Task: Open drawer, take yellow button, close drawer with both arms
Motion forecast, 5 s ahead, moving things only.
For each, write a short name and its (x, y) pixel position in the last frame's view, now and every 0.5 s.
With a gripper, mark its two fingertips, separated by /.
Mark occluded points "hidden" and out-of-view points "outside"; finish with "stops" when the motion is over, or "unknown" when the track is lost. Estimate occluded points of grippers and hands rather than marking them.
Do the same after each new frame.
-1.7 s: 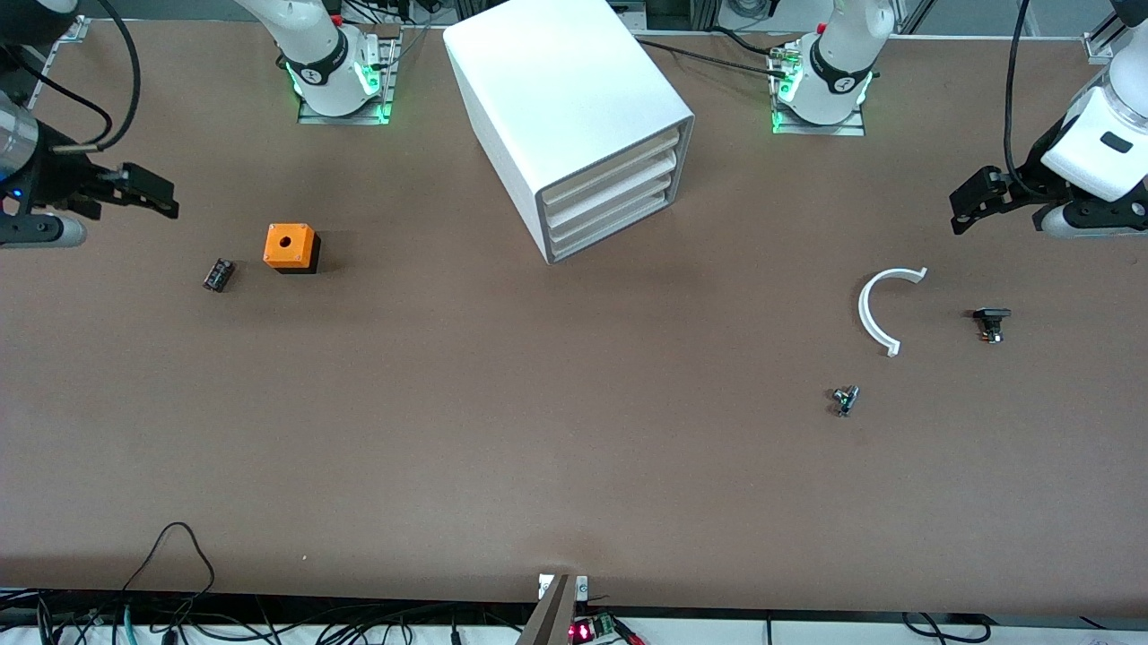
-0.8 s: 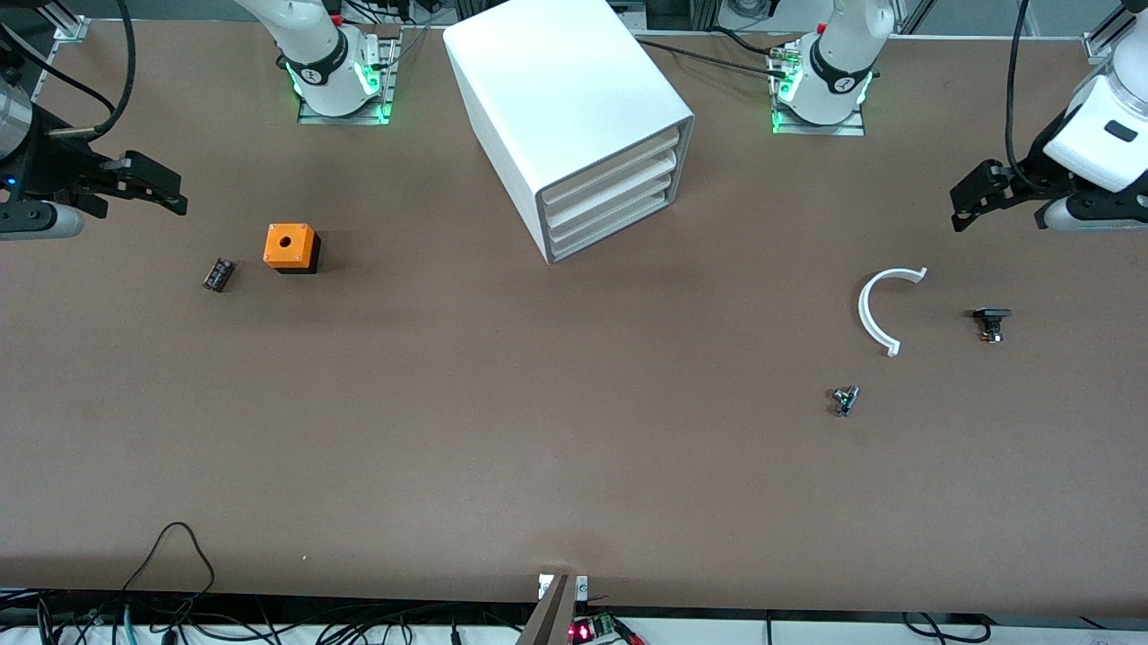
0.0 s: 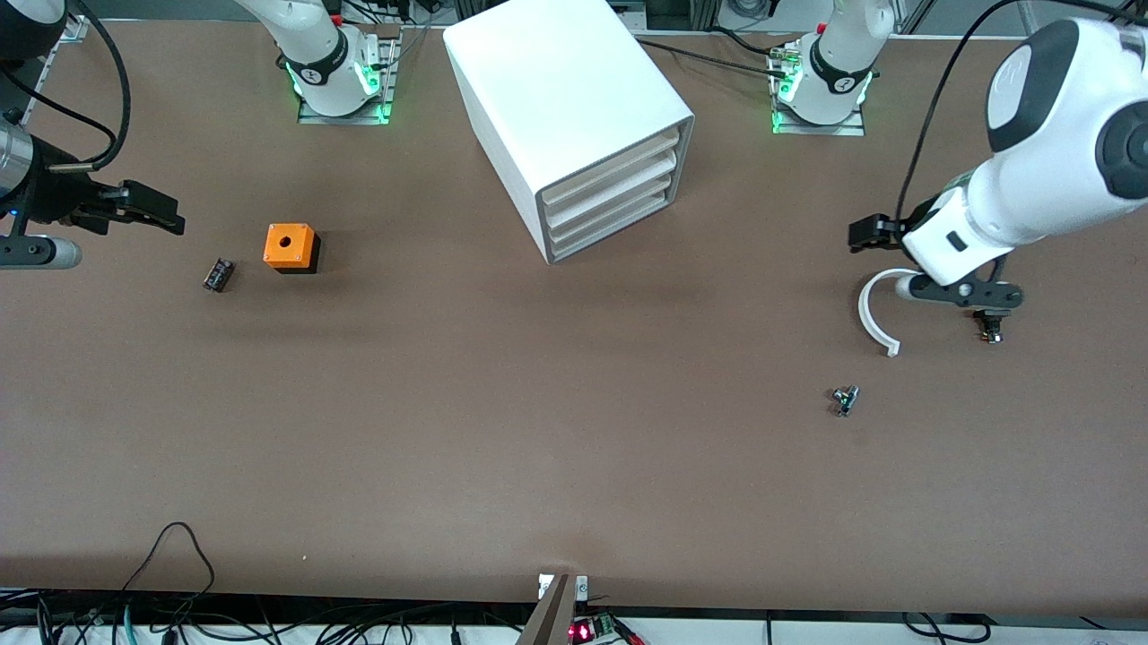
white top drawer: (583, 113) (583, 113) (583, 113) (583, 113) (583, 113) (598, 136) (634, 195) (639, 204) stops
robot's left gripper: (855, 246)/(917, 253) (758, 228)/(799, 239) (668, 185)/(700, 197) (632, 161)/(663, 172) (629, 151)/(653, 160) (635, 158)/(647, 163) (691, 240)/(700, 243) (722, 278)/(749, 283) (891, 288)/(919, 291) (995, 244)/(1059, 245) (970, 249)/(1035, 238)
robot's right gripper: (108, 227)/(178, 228) (89, 210)/(159, 213) (86, 204)/(159, 208) (71, 209)/(147, 215) (76, 228)/(152, 233) (117, 230)/(192, 229) (145, 232)/(220, 227) (142, 236)/(217, 232) (195, 236)/(263, 223) (344, 219)/(407, 187) (464, 193)/(513, 146)

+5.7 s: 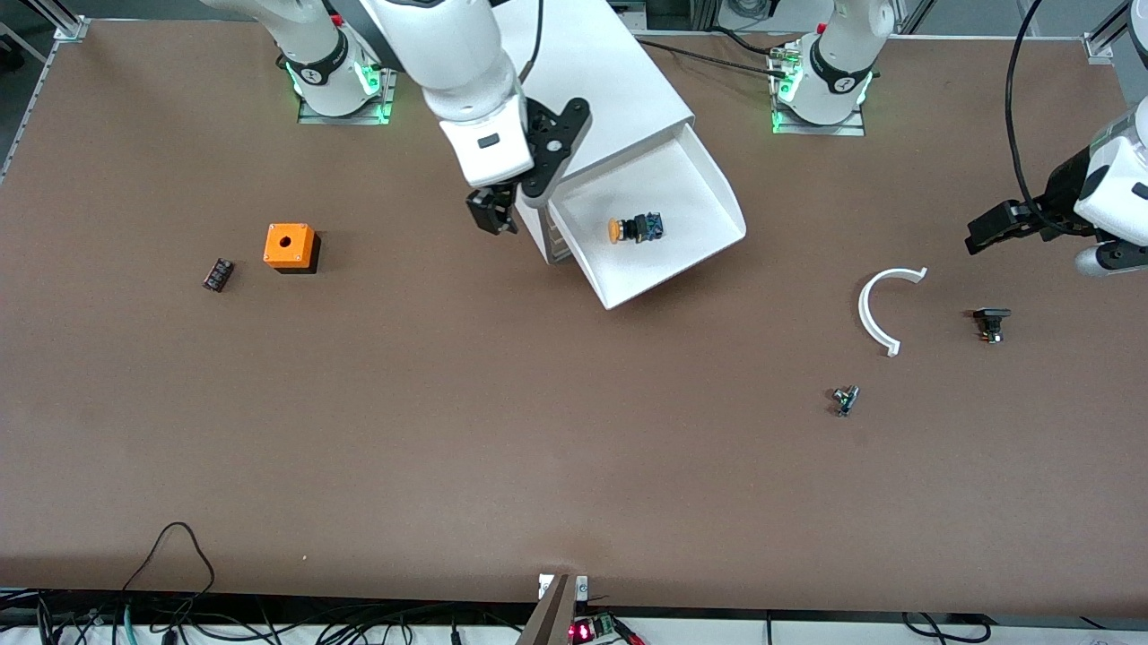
white top drawer: (639, 204) (639, 204) (639, 204) (639, 204) (639, 204) (639, 204) (639, 204) (639, 204) (633, 195) (627, 185) (620, 174)
yellow button with black body: (637, 228) (637, 228) (637, 228) (637, 228) (637, 228) (637, 228) (638, 226) (617, 241) (508, 273) (385, 306) (262, 339)
robot's left gripper: (970, 248)/(1038, 236) (966, 247)/(1034, 236) (966, 248)/(1034, 237) (965, 247)/(1033, 237) (964, 248)/(1032, 237) (969, 248)/(1039, 238) (976, 267)/(1045, 257) (945, 300)/(1007, 283) (800, 344)/(844, 317) (717, 323)/(754, 291) (660, 271)/(702, 246)
robot's right gripper: (511, 231)/(544, 177) (581, 226)/(599, 171) (604, 242)/(616, 191) (621, 249)/(625, 200) (627, 251)/(628, 203) (631, 253)/(631, 221) (636, 245)/(636, 223) (615, 262)/(618, 239) (508, 318)/(526, 295) (368, 358)/(394, 345) (246, 350)/(273, 346)

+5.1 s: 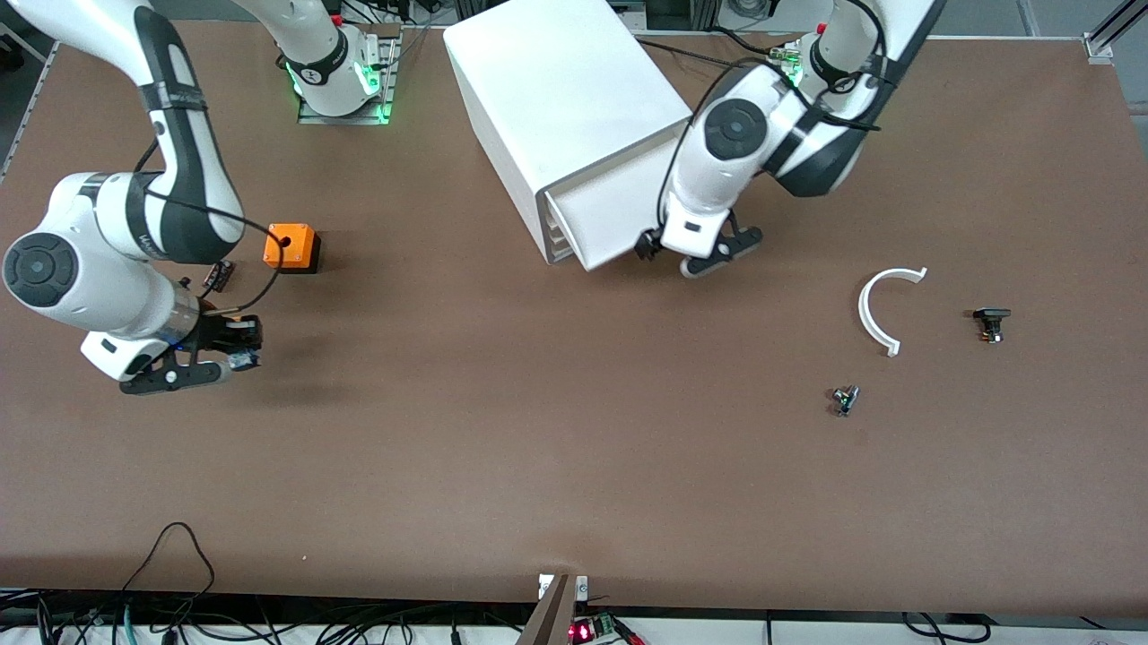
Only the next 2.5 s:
white top drawer: (619, 172) (602, 145) (586, 118) stops
yellow button with black body: (239, 346) (245, 338) (252, 331) stops
robot's left gripper: (649, 256)/(693, 234) (612, 205)/(659, 191) (655, 252)/(700, 230) (787, 266)/(841, 244) (947, 236)/(1011, 216) (948, 229)/(1013, 211)
robot's right gripper: (230, 348)/(256, 344) (222, 333)/(245, 331) (233, 330)/(256, 327) (222, 332)/(272, 329) (138, 311)/(200, 310) (110, 272)/(178, 277)

